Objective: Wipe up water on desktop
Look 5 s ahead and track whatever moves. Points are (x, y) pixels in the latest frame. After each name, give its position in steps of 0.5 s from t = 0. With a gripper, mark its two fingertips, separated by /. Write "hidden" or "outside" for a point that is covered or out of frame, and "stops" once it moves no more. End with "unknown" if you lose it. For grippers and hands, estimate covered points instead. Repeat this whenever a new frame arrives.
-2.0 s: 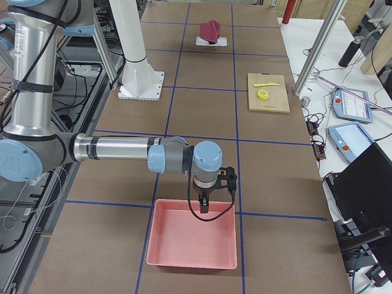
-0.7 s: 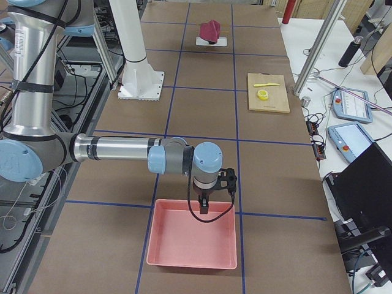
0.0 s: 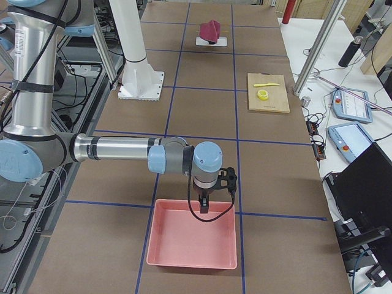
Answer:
pink cloth: (210, 31) (210, 31) (210, 31) (210, 31) (210, 31) (214, 31) (219, 30) (224, 29) (227, 31) (230, 35) (232, 39)
robot's left gripper: outside/(222, 0) (218, 6)/(218, 9) (214, 16)/(214, 19) (214, 19)/(213, 22) (213, 21)/(213, 24) (213, 23)/(213, 23) (215, 21)/(215, 21) (226, 17)/(226, 17) (231, 14)/(231, 14) (238, 18)/(238, 18) (241, 22)/(241, 22)
robot's right gripper: (202, 186)/(203, 208) (203, 184)/(204, 206) (204, 184)/(205, 206) (204, 185)/(206, 206) (203, 184)/(206, 206) (203, 184)/(206, 206) (205, 183)/(208, 204) (210, 175)/(216, 195) (215, 155)/(223, 174) (220, 123)/(227, 141) (220, 100)/(229, 116)

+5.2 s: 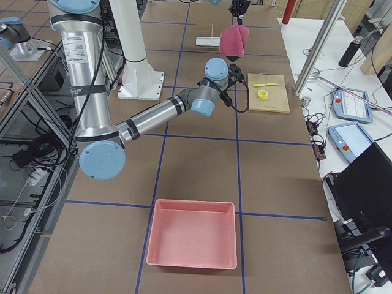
pink cloth: (233, 41) (230, 47) (227, 50) (224, 52) (227, 52) (227, 51) (225, 48) (224, 45) (223, 44) (221, 43) (217, 51)
robot's left gripper: (239, 26)/(239, 26) (234, 32)/(234, 32) (229, 36)/(229, 36) (227, 37)/(227, 37) (228, 36)/(228, 36) (234, 35)/(234, 35) (231, 31)/(231, 31) (228, 29)/(228, 29) (225, 28)/(225, 28) (222, 29)/(222, 29) (222, 30)/(222, 30)
robot's right gripper: (217, 89)/(226, 103) (211, 67)/(221, 79) (209, 57)/(218, 69) (209, 52)/(218, 63) (209, 48)/(217, 60) (205, 47)/(213, 60) (205, 45)/(212, 58) (207, 42)/(213, 55) (209, 41)/(214, 53) (211, 43)/(214, 50) (213, 46)/(213, 46)

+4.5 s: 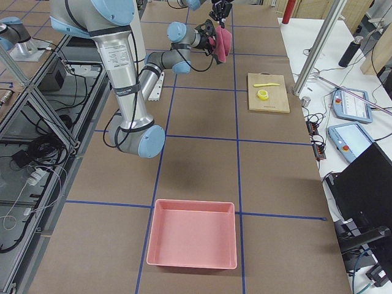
pink cloth: (221, 43) (217, 52) (213, 60) (211, 77) (210, 103) (208, 107) (205, 104) (203, 106) (206, 124) (204, 124) (201, 108)
robot's left gripper: (222, 29)/(222, 29) (222, 30)/(222, 30) (223, 30)/(227, 27) (230, 21)/(241, 13) (239, 12)/(247, 6) (243, 4)/outside outside outside outside stops
robot's right gripper: (211, 43)/(214, 50) (213, 46)/(213, 46) (212, 51)/(212, 52) (212, 70)/(212, 71) (208, 98)/(208, 99) (205, 106)/(205, 106) (198, 97)/(198, 98) (198, 100)/(198, 101) (201, 125)/(201, 125) (201, 127)/(201, 127) (196, 102)/(196, 103)

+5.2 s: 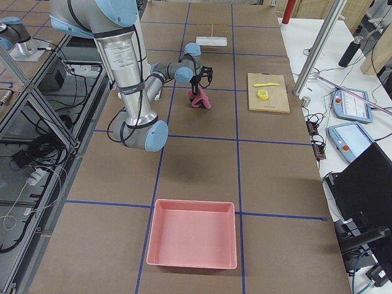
pink cloth: (200, 99) (201, 105) (203, 125) (204, 147) (205, 170) (197, 204) (190, 224) (184, 240) stops
robot's right gripper: (195, 95)/(195, 96) (197, 101)/(197, 102) (198, 121)/(198, 122) (203, 129)/(203, 130) (200, 163)/(200, 163) (190, 201)/(190, 201) (182, 218)/(182, 219) (182, 213)/(185, 229) (196, 206)/(201, 229) (204, 202)/(211, 225) (208, 195)/(214, 217)

